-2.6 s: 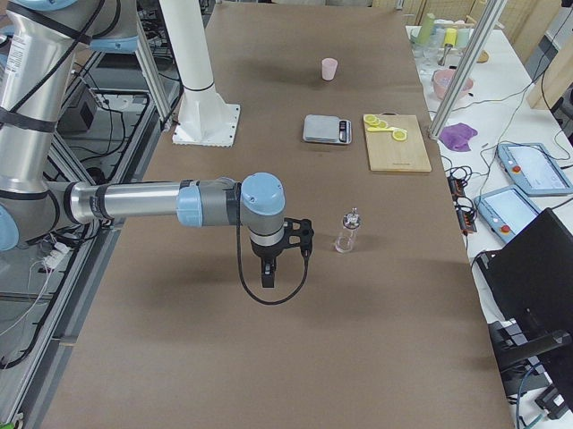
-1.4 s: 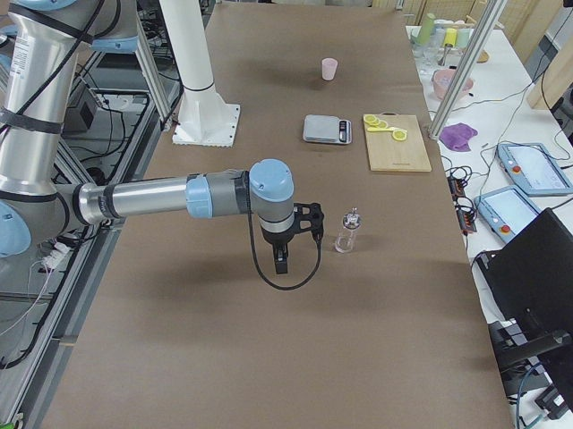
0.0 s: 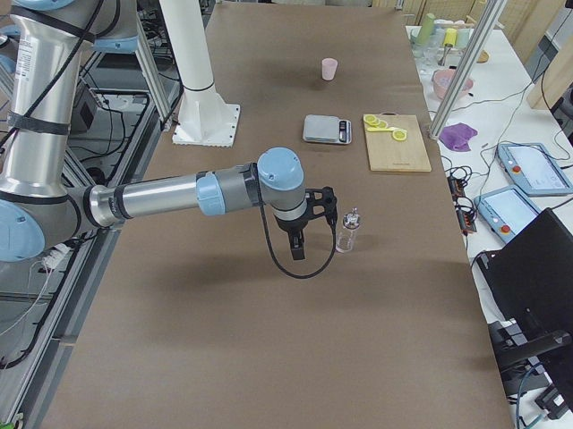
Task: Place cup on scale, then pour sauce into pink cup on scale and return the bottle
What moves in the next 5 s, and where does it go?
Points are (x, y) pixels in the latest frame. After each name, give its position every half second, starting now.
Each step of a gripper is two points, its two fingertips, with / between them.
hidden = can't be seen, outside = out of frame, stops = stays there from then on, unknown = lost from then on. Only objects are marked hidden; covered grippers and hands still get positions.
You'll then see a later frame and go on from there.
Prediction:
pink cup: (329, 69) (329, 69) (329, 69) (329, 69) (329, 69) (329, 69) (330, 69) (334, 70) (338, 71) (333, 86) (328, 101)
robot's left gripper: outside (342, 7)/(338, 15) (336, 36)/(334, 43) (339, 52)/(337, 59) (338, 56)/(335, 62) (335, 61)/(332, 65) (332, 64)/(332, 64) (333, 62)/(333, 62) (339, 64)/(339, 64) (331, 80)/(331, 80) (326, 93)/(326, 94)

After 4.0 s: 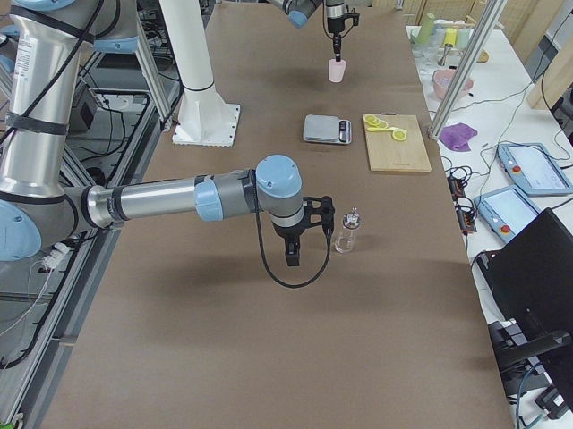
pink cup: (338, 71) (333, 86) (328, 101) (326, 109) (327, 112) (327, 114) stops
robot's left gripper: (339, 64)/(339, 64) (331, 80)/(331, 80) (326, 93)/(326, 94) (326, 103)/(326, 103) (326, 104)/(326, 104) (327, 106)/(327, 106) (327, 107)/(327, 107) (326, 106)/(326, 109) (327, 98)/(327, 108) (333, 73)/(331, 83) (346, 38)/(340, 48)
robot's right gripper: (295, 230)/(296, 260) (294, 231)/(295, 261) (294, 231)/(294, 262) (293, 231)/(294, 262) (293, 232)/(293, 262) (292, 232)/(293, 262) (291, 232)/(292, 263) (291, 233)/(291, 263) (293, 230)/(294, 261) (299, 217)/(303, 247) (309, 205)/(315, 234)

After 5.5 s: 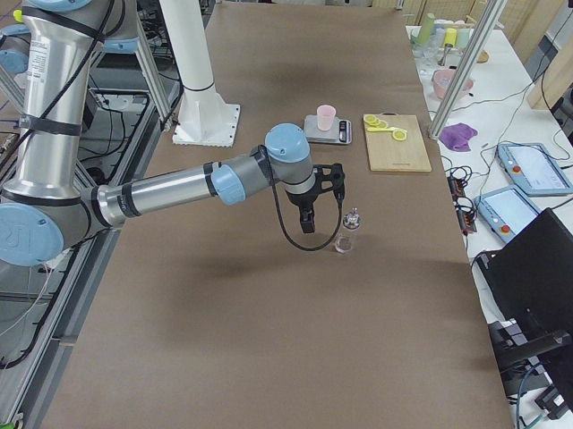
robot's left gripper: outside/(347, 7) outside/(338, 4) stops
robot's right gripper: (310, 200)/(312, 229) (312, 199)/(312, 224) (317, 209)/(317, 233) (324, 219)/(324, 241) (334, 227)/(335, 249) (339, 227)/(340, 249) (341, 225)/(342, 247) stops

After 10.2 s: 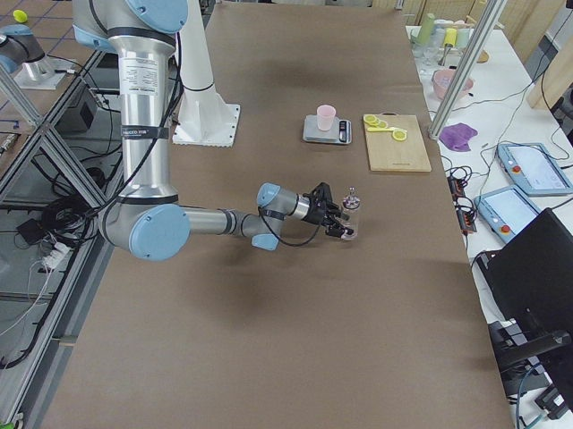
clear glass sauce bottle with metal spout: (350, 216) (347, 200) (344, 183) (341, 166) (338, 149) (337, 143) (336, 139) (334, 137) (332, 135) (329, 132) (327, 129)
robot's right gripper: (349, 219)/(353, 231) (347, 204)/(350, 214) (342, 184)/(345, 193) (338, 169)/(341, 176) (337, 160)/(339, 164) (336, 156)/(338, 158) (334, 151)/(336, 151) (333, 151)/(335, 148) (330, 150)/(332, 144) (326, 146)/(328, 140) (324, 141)/(326, 133)

